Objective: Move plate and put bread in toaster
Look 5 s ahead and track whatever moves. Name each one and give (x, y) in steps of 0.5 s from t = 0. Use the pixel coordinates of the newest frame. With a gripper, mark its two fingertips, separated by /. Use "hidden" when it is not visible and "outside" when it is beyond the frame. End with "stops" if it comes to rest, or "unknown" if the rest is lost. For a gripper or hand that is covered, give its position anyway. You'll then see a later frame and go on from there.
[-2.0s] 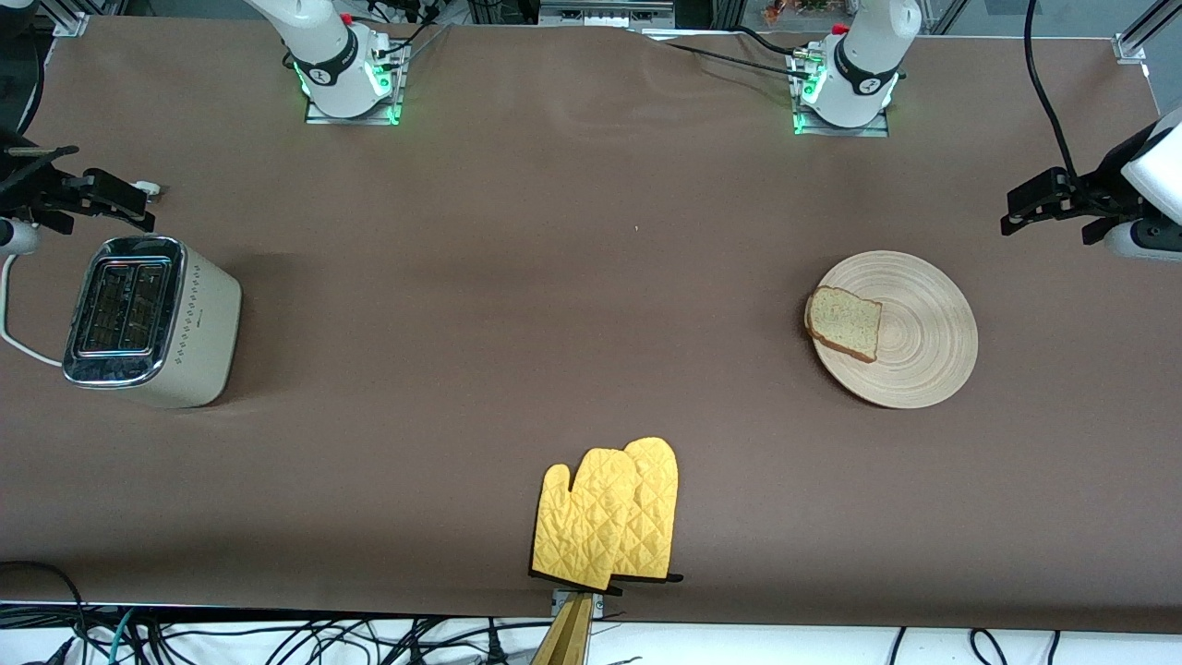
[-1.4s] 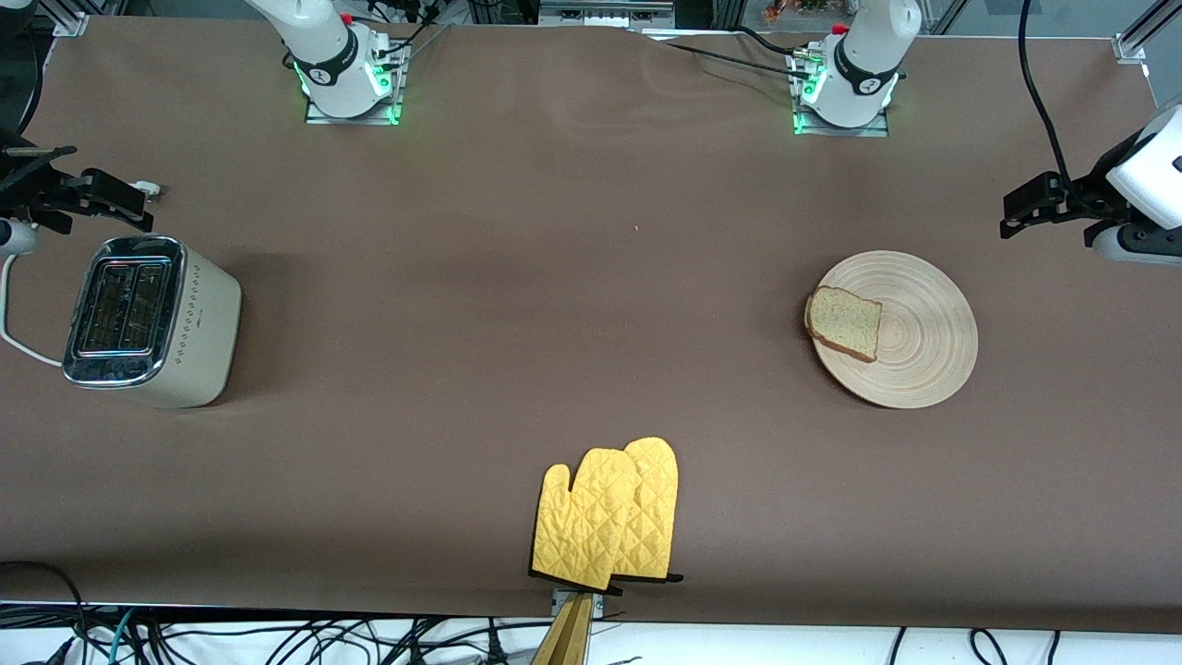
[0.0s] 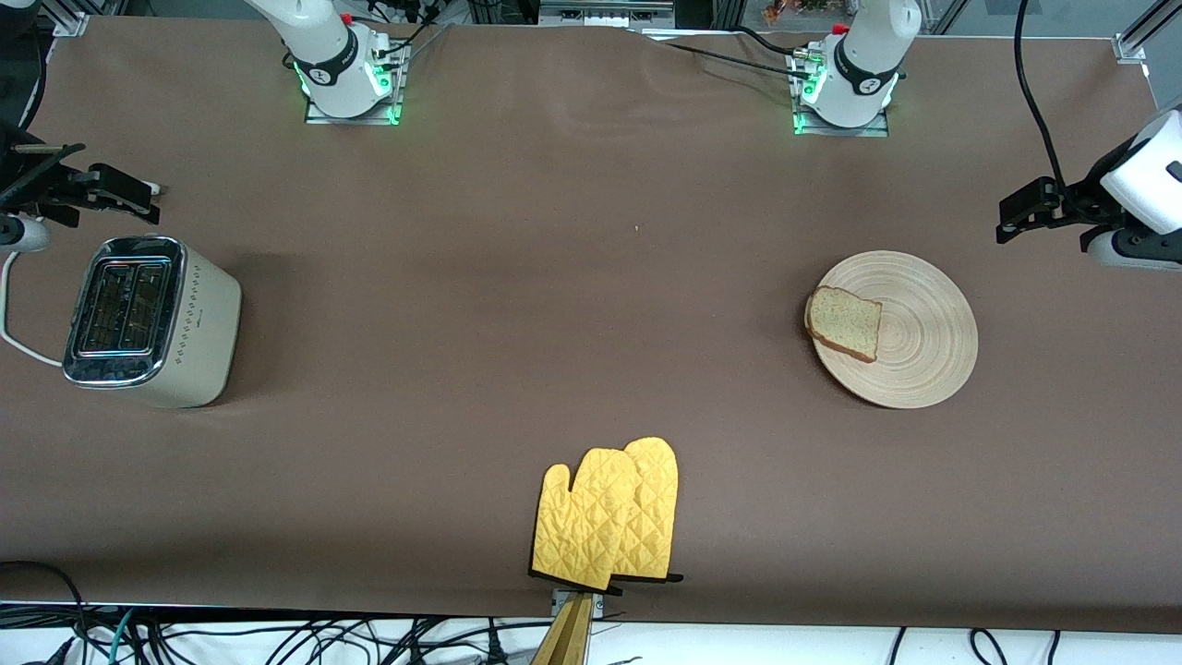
robot's left gripper: (1002, 236)/(1078, 243) (1000, 238)/(1077, 245) (1000, 238)/(1077, 245) (1000, 238)/(1077, 245) (1004, 242)/(1080, 248) (1006, 244)/(1081, 250) (1008, 255)/(1083, 260) (1007, 278)/(1075, 282) (1037, 303)/(1083, 310) (1014, 316)/(1039, 329) (978, 319)/(991, 334)

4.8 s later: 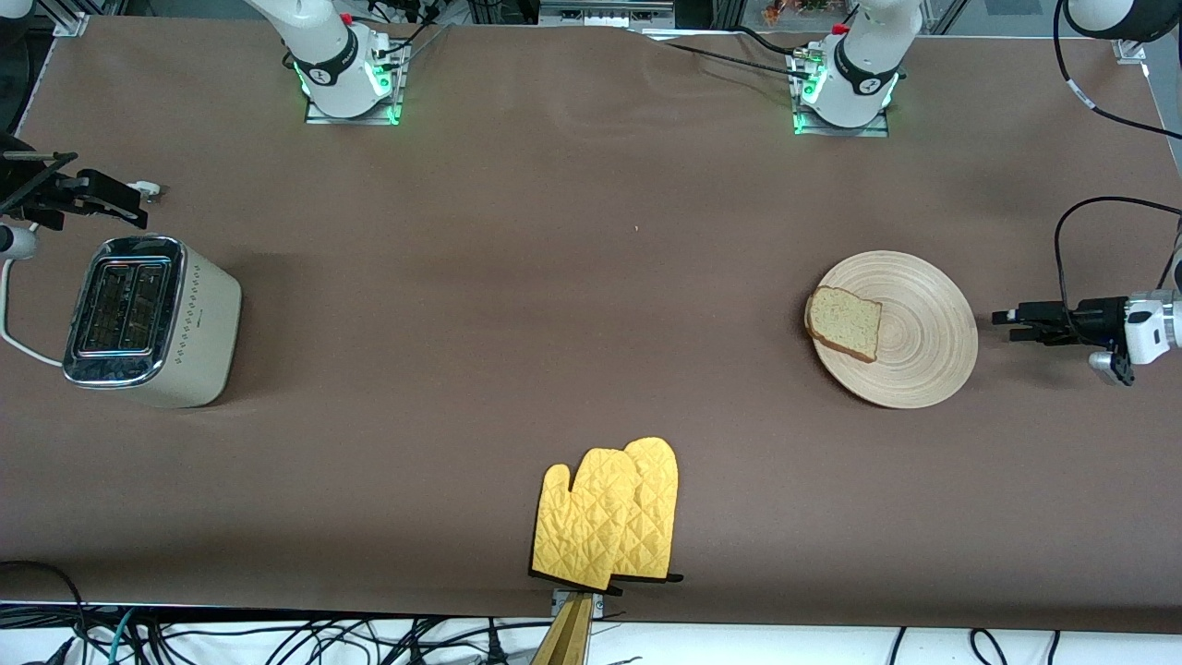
round wooden plate: (894, 329) (893, 329) (884, 326) (875, 323) (857, 325) (814, 330) (728, 336) (625, 333) (564, 325) (536, 320) (537, 320)
slice of bread: (844, 323) (844, 323) (834, 322) (825, 321) (807, 321) (765, 323) (680, 325) (577, 325) (518, 321) (494, 318) (497, 318)
robot's left gripper: (994, 319)/(1010, 334) (947, 323)/(955, 338) (921, 325)/(925, 333) (918, 325)/(919, 328) (903, 326)/(903, 329) (871, 334)/(870, 336) (784, 341)/(784, 343) (676, 342)/(678, 343) (605, 322)/(607, 324) (584, 320)/(590, 323) (620, 333)/(637, 344)
robot's right gripper: (65, 222)/(141, 222) (66, 221)/(142, 221) (66, 221)/(141, 220) (65, 220)/(141, 220) (64, 220)/(139, 220) (63, 220)/(138, 220) (62, 220)/(137, 220) (56, 219)/(131, 220) (57, 222)/(132, 223) (117, 251)/(186, 248) (276, 283)/(331, 276)

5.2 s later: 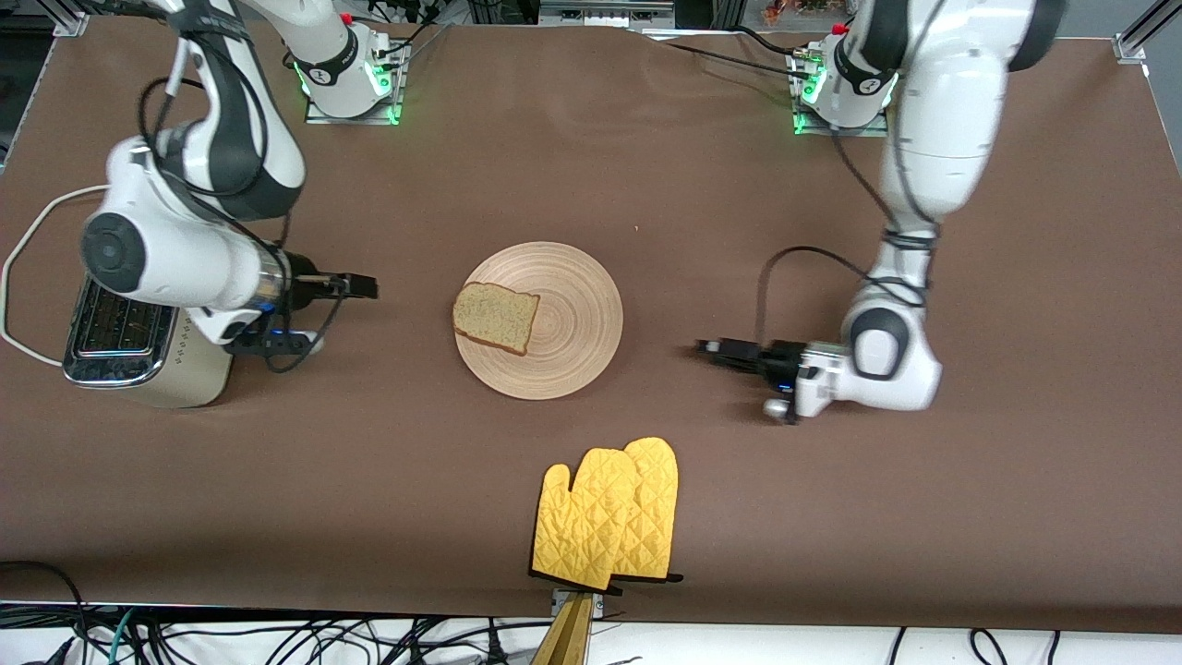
robot's left gripper: (691, 344)/(705, 355) (841, 336)/(867, 355) (921, 305)/(961, 327) (941, 279)/(983, 299) (988, 237)/(1049, 259) (981, 204)/(1060, 210) (981, 239)/(1059, 235) (979, 255)/(1051, 248) (967, 246)/(1040, 241) stops
robot's right gripper: (320, 292)/(370, 292) (406, 300)/(443, 309) (435, 293)/(462, 297) (448, 299)/(467, 301) (451, 309)/(471, 310) (460, 313)/(469, 313) (462, 314)/(467, 314) (461, 315)/(469, 315) (460, 315)/(469, 316) stops

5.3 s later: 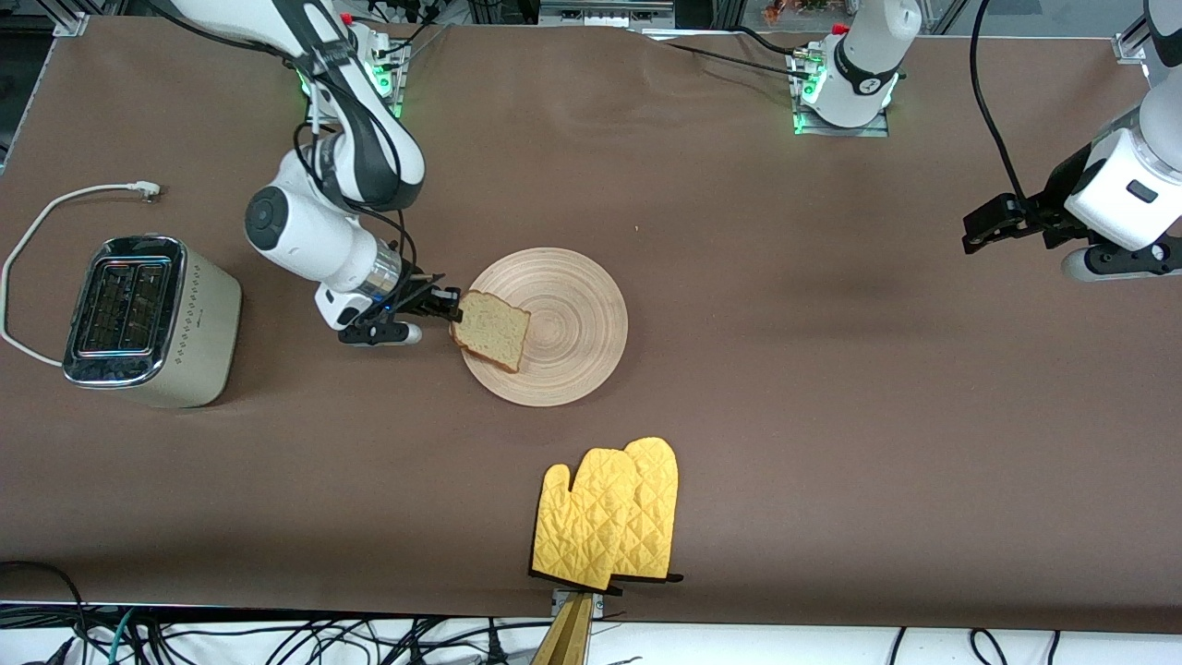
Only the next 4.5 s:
slice of bread: (491, 329) (377, 302) (212, 287) (113, 282) (102, 293) (116, 310) (128, 305) (135, 310) stops
robot's right gripper: (456, 319)/(458, 318) (348, 297)/(351, 297) (170, 270)/(173, 270) (28, 255)/(33, 255) (55, 286)/(58, 286) (64, 303)/(68, 303) (62, 311)/(105, 309) (100, 277)/(171, 269) (88, 261)/(163, 248) (120, 259)/(190, 252)

